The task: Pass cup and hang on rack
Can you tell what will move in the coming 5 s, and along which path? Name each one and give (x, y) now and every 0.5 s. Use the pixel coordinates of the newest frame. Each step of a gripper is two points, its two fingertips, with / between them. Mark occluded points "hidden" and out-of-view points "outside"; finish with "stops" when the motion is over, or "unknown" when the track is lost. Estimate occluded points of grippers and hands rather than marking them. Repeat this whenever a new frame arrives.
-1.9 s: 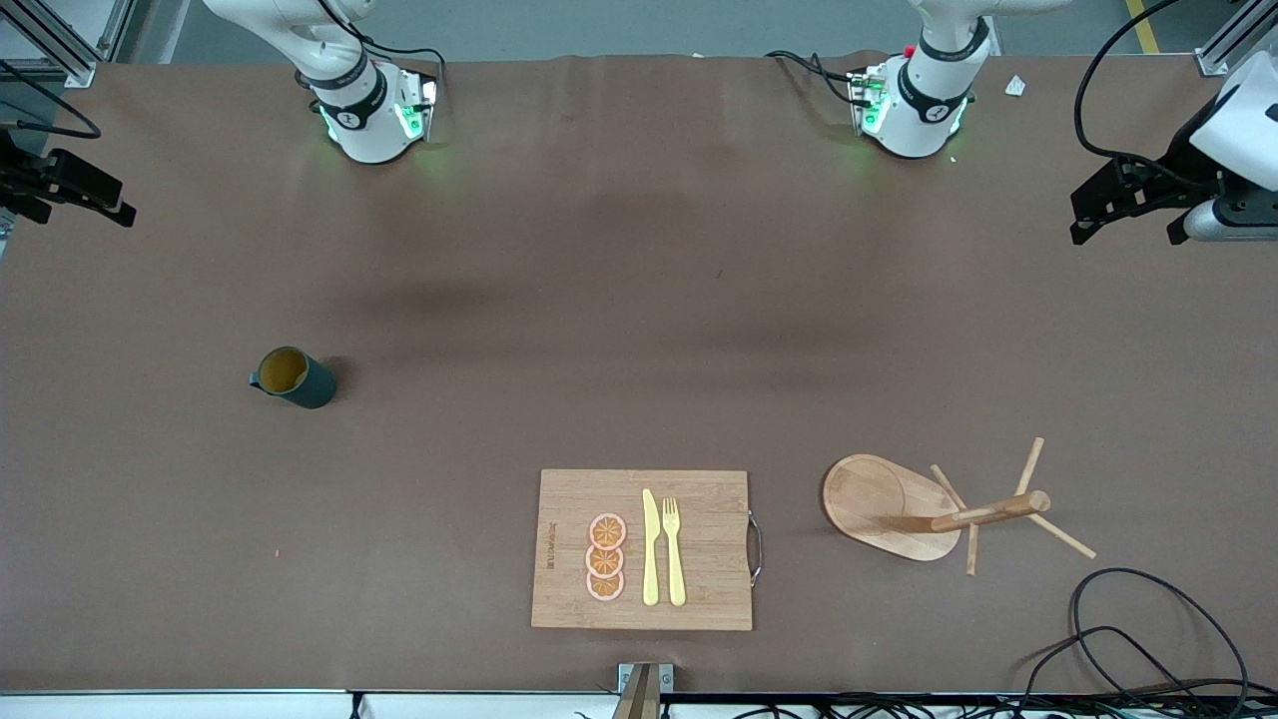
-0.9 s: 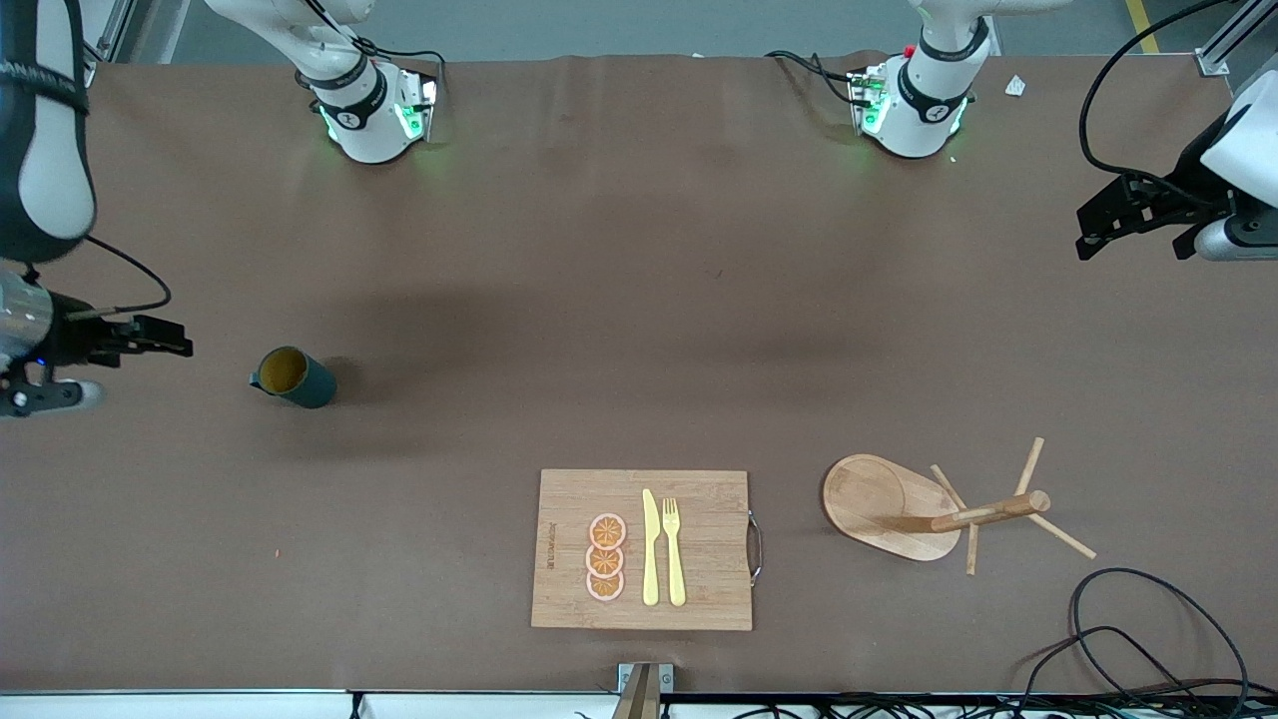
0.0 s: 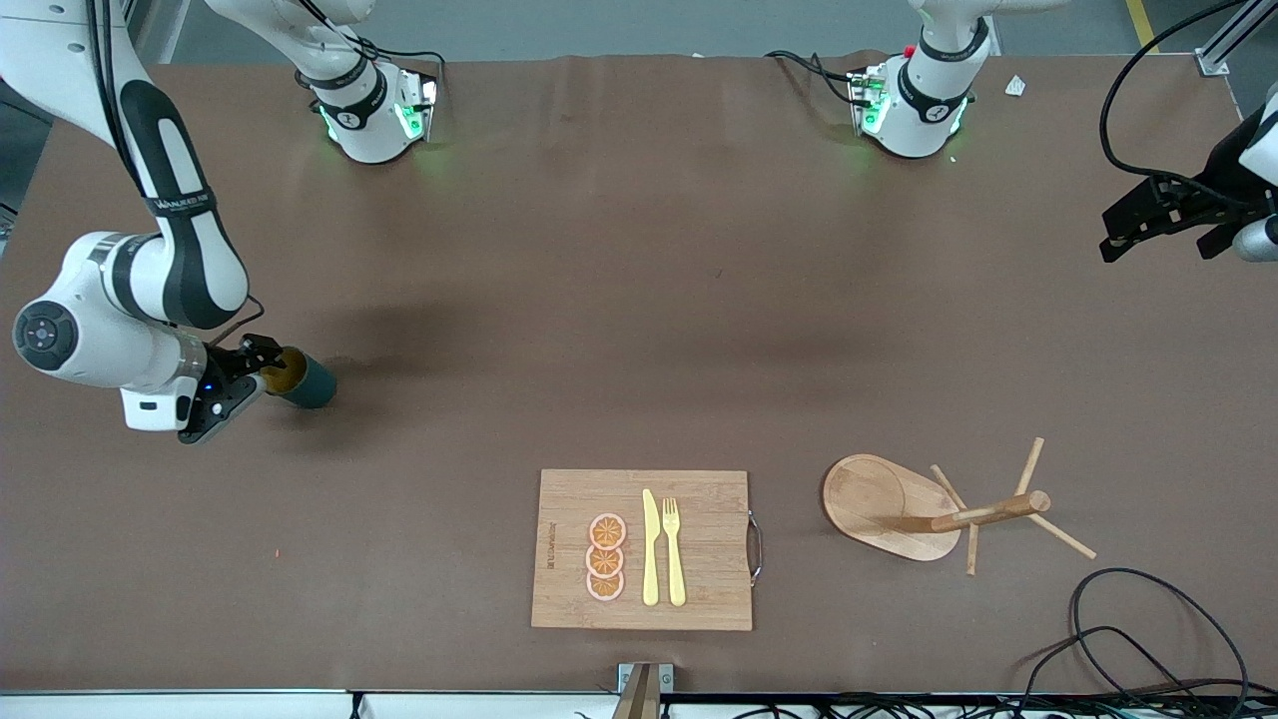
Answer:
dark teal cup with yellow interior: (294, 377) (306, 372) (319, 366) (429, 345) (536, 332) (611, 336) (626, 342) stops
robot's left gripper: (1107, 256)/(1197, 253) (1109, 256)/(1199, 252) (1117, 257)/(1207, 252) (1118, 257)/(1208, 252) (1119, 256)/(1210, 252) (1123, 256)/(1214, 251) (1123, 256)/(1214, 251) (1112, 265)/(1203, 262) (1062, 277)/(1149, 275) (917, 310)/(995, 300) (771, 317)/(839, 298)
robot's right gripper: (234, 401)/(277, 364) (264, 394)/(289, 371) (295, 380)/(297, 378) (379, 352)/(381, 351) (521, 322)/(524, 322) (590, 332)/(592, 332) (607, 330)/(609, 331) (597, 328)/(632, 340) (510, 335)/(567, 345) (320, 346)/(385, 347) (138, 333)/(209, 329)

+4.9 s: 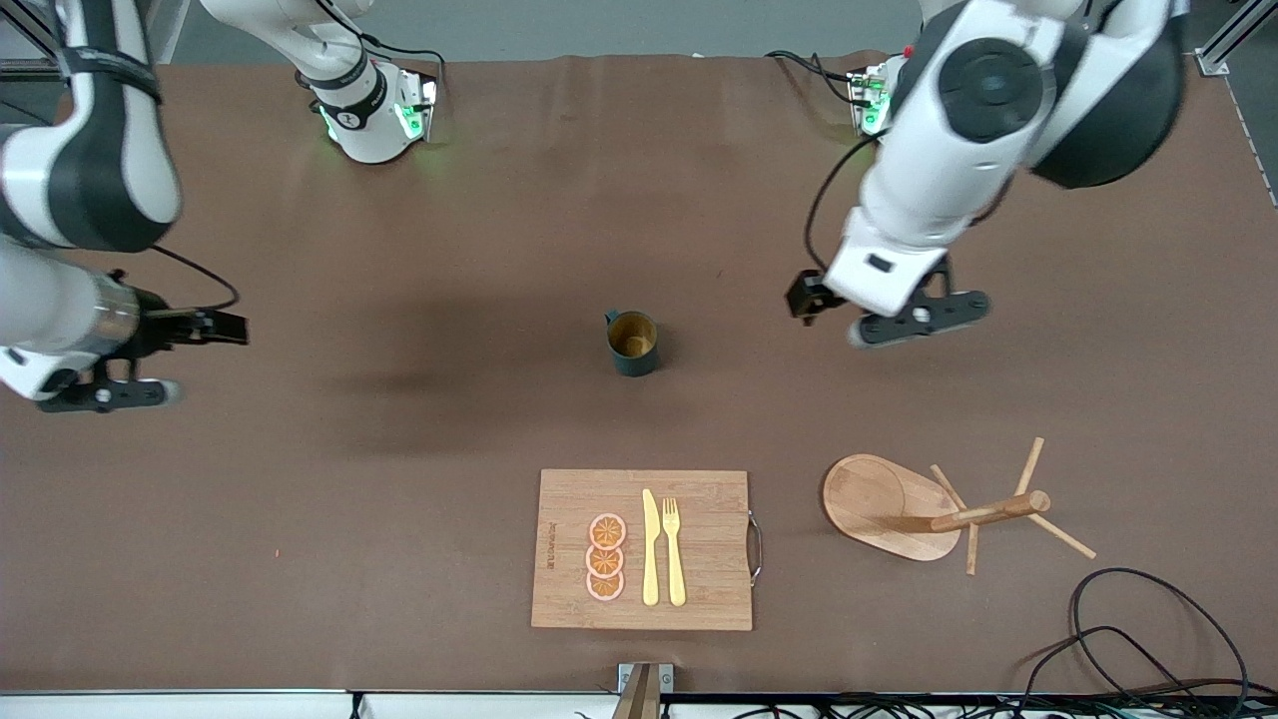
dark teal cup with yellow interior: (633, 344) (633, 344) (633, 344) (633, 344) (633, 344) (633, 345) (633, 349) (636, 358) (668, 381) (725, 403) (778, 418)
robot's left gripper: (807, 318)/(878, 301) (683, 319)/(743, 291) (623, 324)/(673, 291) (587, 322)/(626, 291) (592, 335)/(626, 305) (598, 339)/(625, 314) (610, 338)/(623, 326) (609, 343)/(617, 335) (632, 366)/(641, 356) (688, 387)/(696, 376) (738, 398)/(747, 386)
robot's right gripper: (173, 342)/(243, 337) (61, 312)/(139, 313) (72, 315)/(149, 315) (84, 321)/(158, 318) (70, 287)/(147, 284) (52, 243)/(133, 239) (43, 228)/(126, 225) stops

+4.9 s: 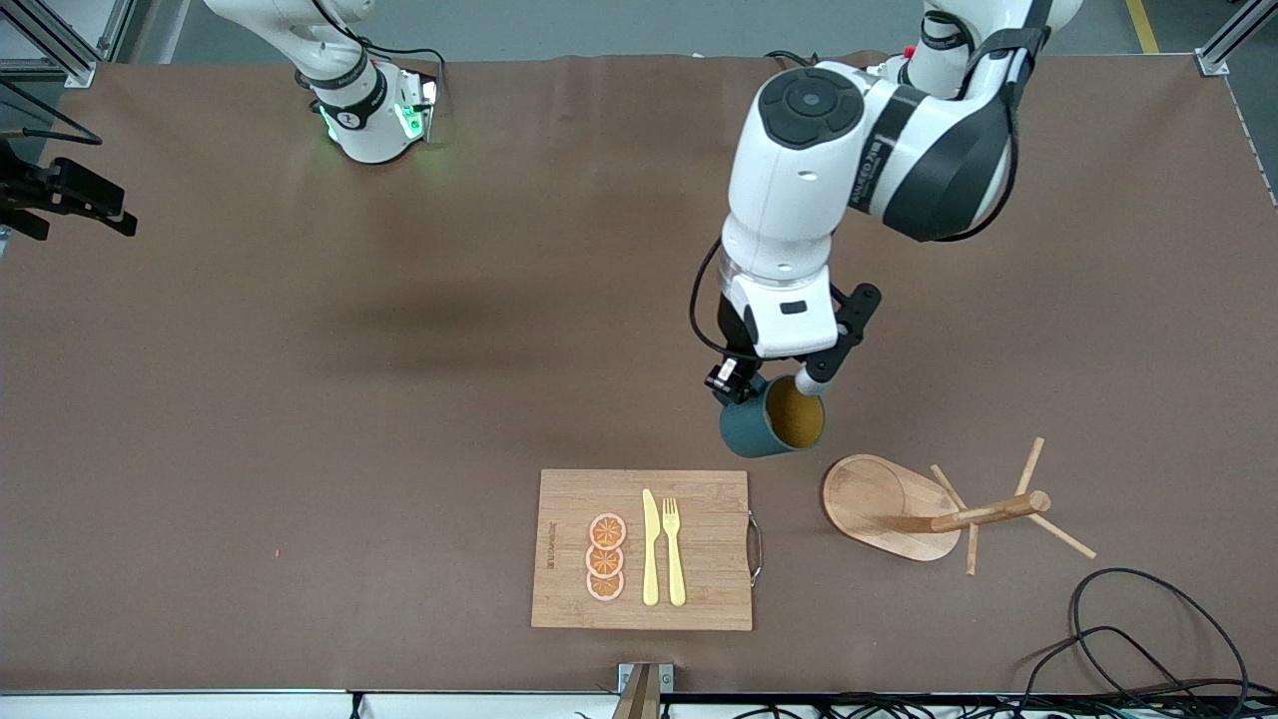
dark teal cup with yellow interior: (771, 417) (831, 422) (871, 428) (902, 434) (926, 439) (961, 443) (982, 451) (960, 462) (949, 482) (947, 505) (941, 521)
robot's left gripper: (732, 397)/(740, 385) (792, 398)/(802, 387) (833, 404)/(844, 393) (862, 404)/(873, 393) (882, 408)/(894, 397) (931, 417)/(942, 405) (969, 422)/(979, 411) (955, 432)/(961, 421) (948, 457)/(948, 444) (951, 485)/(947, 470) (949, 508)/(943, 492)

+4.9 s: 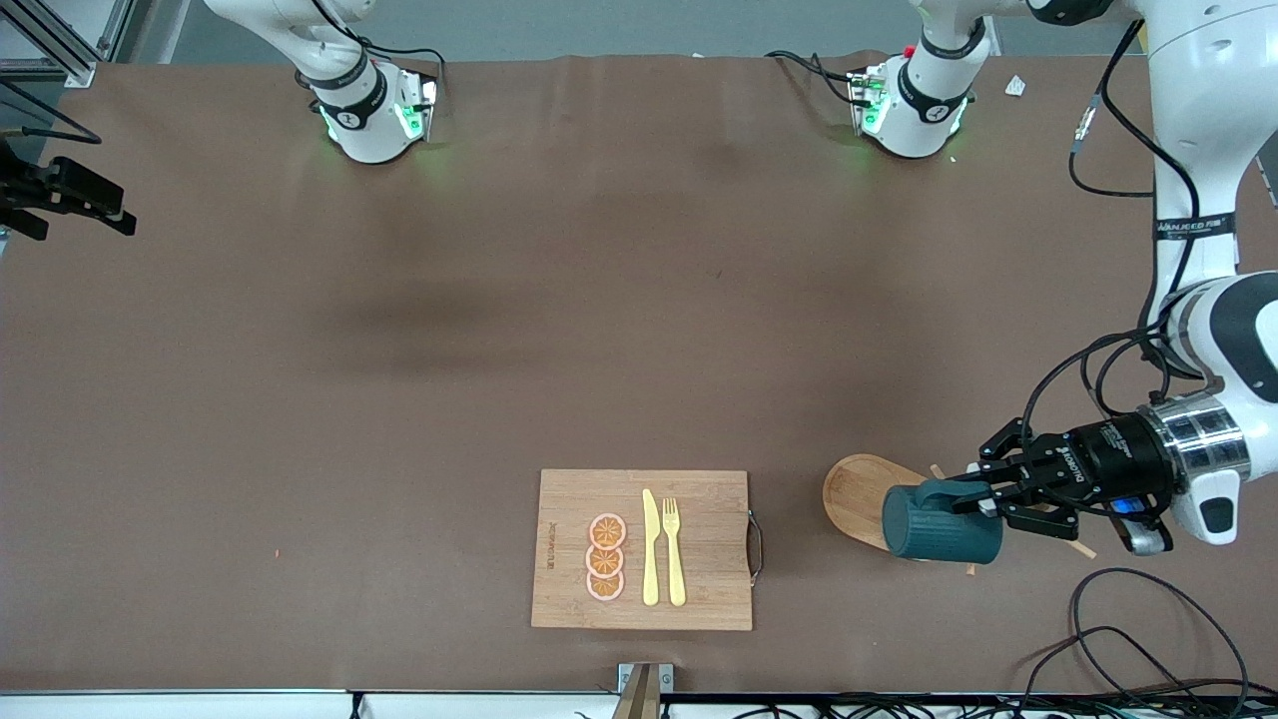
robot's left gripper: (952, 507)/(946, 491) (939, 507)/(933, 491) (946, 508)/(939, 492) (957, 509)/(950, 493) (967, 514)/(960, 498) (977, 518)/(969, 502) (986, 530)/(968, 490) (1021, 549)/(985, 477) (992, 472)/(981, 407) (1014, 386)/(1062, 350) (1111, 299)/(1187, 287)

